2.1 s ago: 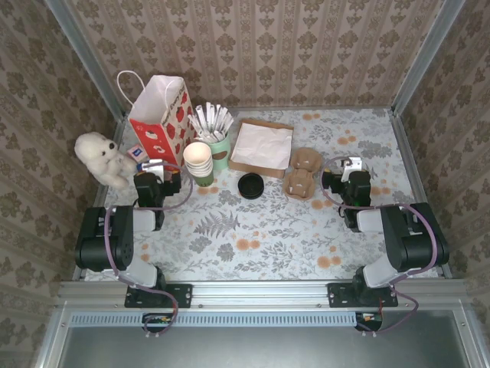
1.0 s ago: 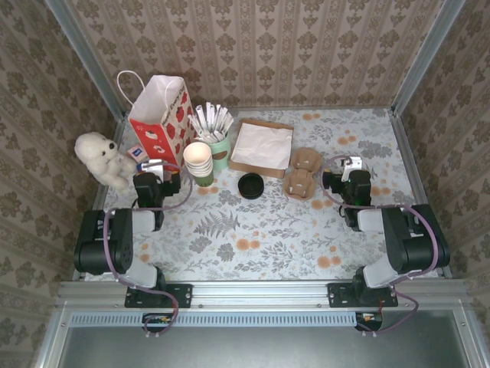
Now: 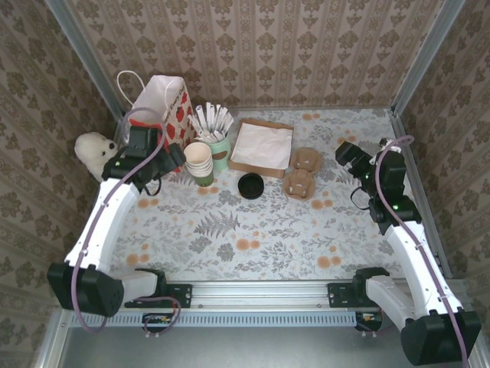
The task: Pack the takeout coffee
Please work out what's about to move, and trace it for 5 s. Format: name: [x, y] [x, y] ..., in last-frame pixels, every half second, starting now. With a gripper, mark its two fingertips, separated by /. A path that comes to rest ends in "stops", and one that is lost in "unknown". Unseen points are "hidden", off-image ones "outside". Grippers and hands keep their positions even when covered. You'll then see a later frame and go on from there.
green paper cup: [198, 157] [199, 158] [199, 159] [200, 159] [200, 159] [202, 153] [197, 140] [192, 140] [204, 169] [220, 192] [234, 203]
robot's left gripper: [153, 170]/[176, 156] [177, 163]/[189, 159] [182, 160]/[188, 158] [184, 160]/[187, 160] [186, 159]/[186, 159] [187, 150]/[187, 149] [186, 145]/[187, 145] [171, 129]/[171, 129] [189, 161]/[189, 161] [213, 193]/[213, 193] [233, 199]/[235, 199]
robot's right gripper: [345, 146]/[367, 161] [343, 154]/[364, 169] [347, 157]/[370, 171] [343, 160]/[366, 173] [342, 161]/[366, 173] [342, 161]/[366, 172] [340, 159]/[365, 170] [321, 155]/[345, 164] [278, 157]/[303, 159] [259, 178]/[278, 177] [259, 181]/[273, 180]

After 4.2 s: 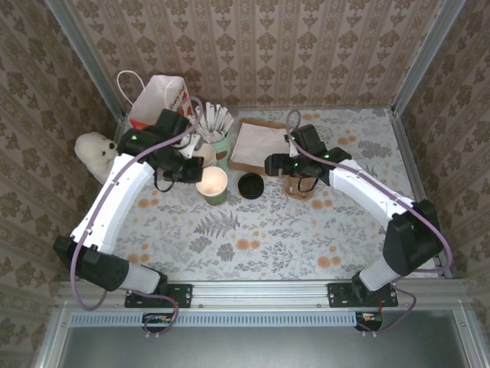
green paper cup: [212, 186] [226, 197] [239, 208] [253, 219] stops
black plastic lid: [250, 185] [250, 185] [250, 185] [250, 185] [248, 184] [247, 181] [244, 175] [240, 175] [240, 178] [241, 160] [242, 143]
robot's left gripper: [199, 177]/[199, 177] [223, 196]/[223, 196] [238, 204]/[239, 205] [242, 208]/[247, 210] [227, 190]/[243, 194] [209, 182]/[229, 179] [219, 182]/[234, 177] [228, 165]/[238, 165] [230, 171]/[236, 172] [230, 168]/[232, 168] [232, 148]/[233, 148]
robot's right gripper: [269, 167]/[292, 168] [258, 178]/[275, 177] [260, 183]/[272, 182] [258, 183]/[266, 181] [256, 181]/[260, 181] [257, 176]/[259, 175] [257, 173]/[258, 172] [251, 170]/[252, 170] [249, 174]/[250, 173] [245, 166]/[264, 162] [238, 150]/[253, 159]

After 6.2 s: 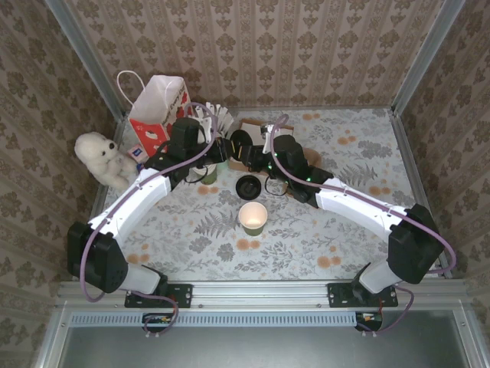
black plastic lid: [241, 143] [244, 127] [227, 146] [222, 156] [217, 166] [218, 167] [219, 167] [214, 168] [210, 168] [214, 174] [230, 186]
robot's left gripper: [230, 147]/[233, 147] [186, 141]/[207, 140] [184, 127]/[204, 123] [181, 141]/[203, 138] [193, 158]/[209, 159] [204, 164]/[212, 164] [208, 165]/[213, 166] [212, 168]/[212, 168] [200, 164]/[200, 164] [197, 170]/[197, 170] [218, 181]/[218, 181]
robot's right gripper: [241, 149]/[246, 149] [250, 135]/[255, 129] [235, 147]/[235, 141] [223, 160]/[220, 158] [221, 166]/[218, 164] [222, 165]/[219, 163] [223, 168]/[220, 166] [225, 170]/[221, 168] [226, 186]/[210, 164] [234, 167]/[261, 147] [272, 177]/[297, 186]

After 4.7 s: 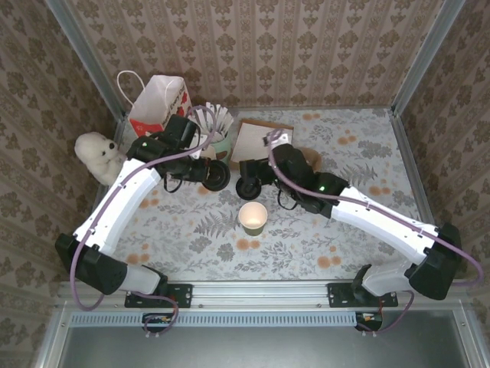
black plastic lid: [216, 176] [239, 195] [250, 207] [251, 210] [252, 213] stops
robot's left gripper: [203, 174]/[203, 174] [228, 192]/[228, 192] [242, 206]/[242, 206] [242, 209]/[242, 209] [242, 210]/[242, 210] [244, 210]/[244, 210] [245, 212]/[245, 212] [245, 212]/[245, 212] [245, 212]/[245, 212] [244, 215]/[244, 215] [244, 210]/[244, 210]
robot's right gripper: [246, 161]/[276, 155] [275, 188]/[298, 196] [275, 205]/[296, 211] [271, 208]/[290, 213] [271, 211]/[290, 215] [270, 212]/[289, 216] [269, 213]/[287, 217] [267, 217]/[286, 222] stops

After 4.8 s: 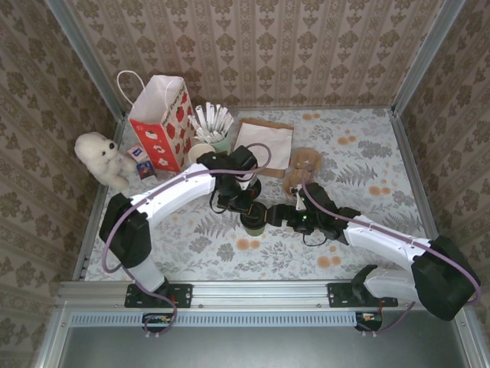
robot's right gripper: [267, 218]/[287, 224] [262, 223]/[281, 217] [254, 222]/[273, 211] [256, 223]/[275, 210] [257, 224]/[276, 211] [257, 223]/[277, 210] [255, 224]/[275, 211] [254, 224]/[275, 213] [265, 225]/[286, 216] [272, 231]/[294, 220] [271, 231]/[294, 222]

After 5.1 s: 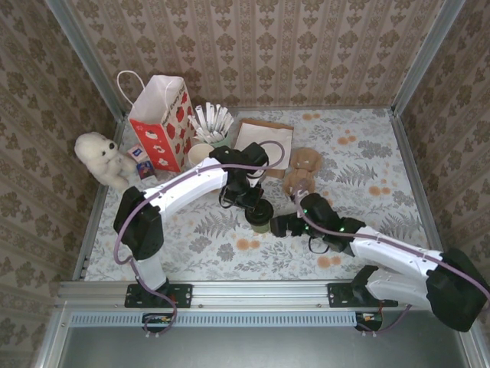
robot's left gripper: [250, 209]/[250, 209] [250, 208]/[250, 208] [250, 208]/[250, 208] [252, 209]/[252, 209] [251, 208]/[251, 208] [251, 207]/[252, 208] [250, 205]/[253, 206] [250, 204]/[253, 205] [249, 203]/[254, 204] [249, 199]/[257, 199] [227, 191]/[249, 190]
robot's right gripper: [272, 222]/[295, 216] [279, 204]/[295, 211] [272, 204]/[283, 210] [272, 207]/[283, 213] [273, 206]/[287, 212] [266, 211]/[280, 217] [266, 210]/[281, 216] [266, 209]/[281, 215] [265, 210]/[281, 216] [264, 209]/[280, 216] [261, 208]/[281, 211]

